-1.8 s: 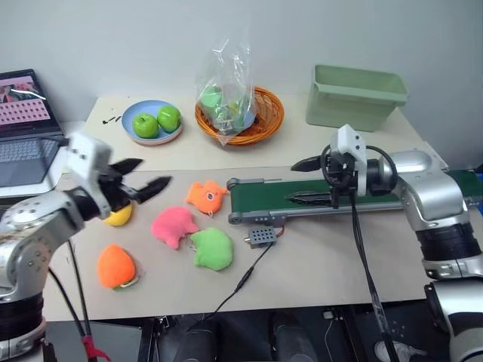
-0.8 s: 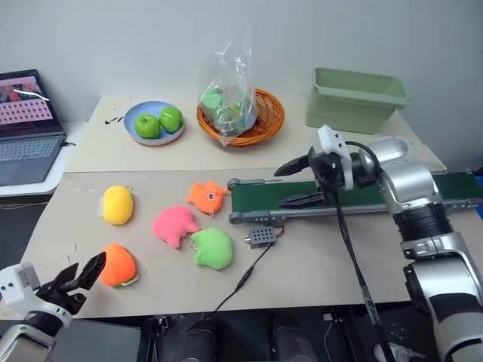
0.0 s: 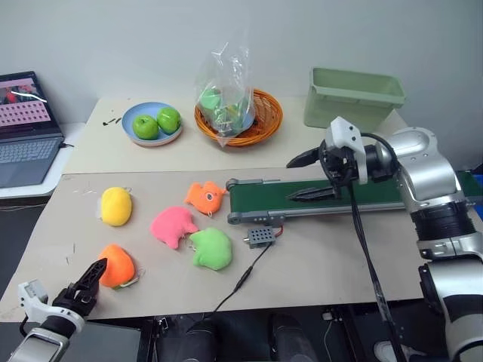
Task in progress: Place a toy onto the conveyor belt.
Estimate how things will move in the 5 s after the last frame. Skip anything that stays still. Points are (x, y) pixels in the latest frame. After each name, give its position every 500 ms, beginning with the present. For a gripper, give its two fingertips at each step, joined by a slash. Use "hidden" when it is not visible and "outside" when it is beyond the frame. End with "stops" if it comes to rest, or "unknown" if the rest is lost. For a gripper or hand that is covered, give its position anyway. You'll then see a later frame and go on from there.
yellow plush toy: (117, 204) (117, 204) (117, 204) (117, 204) (117, 204) (117, 204) (117, 204) (117, 204) (117, 204) (117, 204) (101, 198)
orange plush toy with green leaf: (118, 266) (117, 252) (138, 222) (148, 209) stops
left gripper: (100, 264)/(106, 258) (100, 256)/(105, 251) (100, 222)/(109, 222) (93, 199)/(104, 202) (101, 199)/(126, 196) (111, 216)/(122, 207) (93, 210)/(100, 201) (76, 203)/(78, 196) (91, 205)/(95, 195) (108, 207)/(111, 196) (94, 204)/(98, 198)
right gripper: (286, 167)/(286, 198) (288, 166)/(287, 197) (288, 165)/(286, 196) (289, 166)/(287, 197) (291, 166)/(288, 197) (289, 165)/(288, 196) (289, 165)/(288, 196) (290, 166)/(288, 197) (294, 166)/(292, 197) (302, 166)/(298, 198) (306, 167)/(300, 198)

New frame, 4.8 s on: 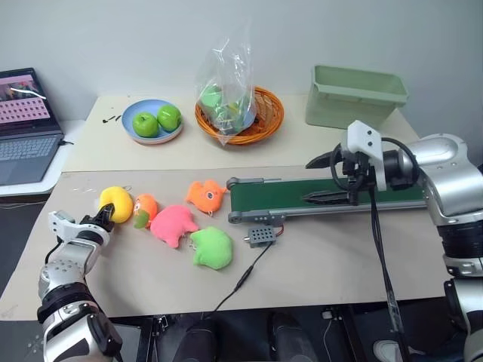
yellow plush toy: (115, 204) (84, 204) (109, 197) (168, 178) (221, 166) (245, 182) (260, 191) (296, 192) (336, 189) (379, 188) (415, 184)
left gripper: (109, 209)/(112, 204) (77, 207)/(82, 204) (103, 197)/(109, 198) (166, 177)/(171, 181) (222, 165)/(225, 171) (248, 181)/(246, 187) (251, 179)/(248, 204) (235, 162)/(241, 191) (214, 151)/(233, 178) (201, 152)/(222, 176) (199, 153)/(219, 175)
right gripper: (306, 167)/(301, 198) (305, 161)/(300, 192) (300, 156)/(296, 187) (294, 155)/(288, 187) (289, 154)/(283, 187) (294, 158)/(286, 190) (295, 158)/(287, 190) (297, 154)/(291, 186) (297, 151)/(293, 183) (290, 149)/(286, 181) (285, 148)/(282, 179)

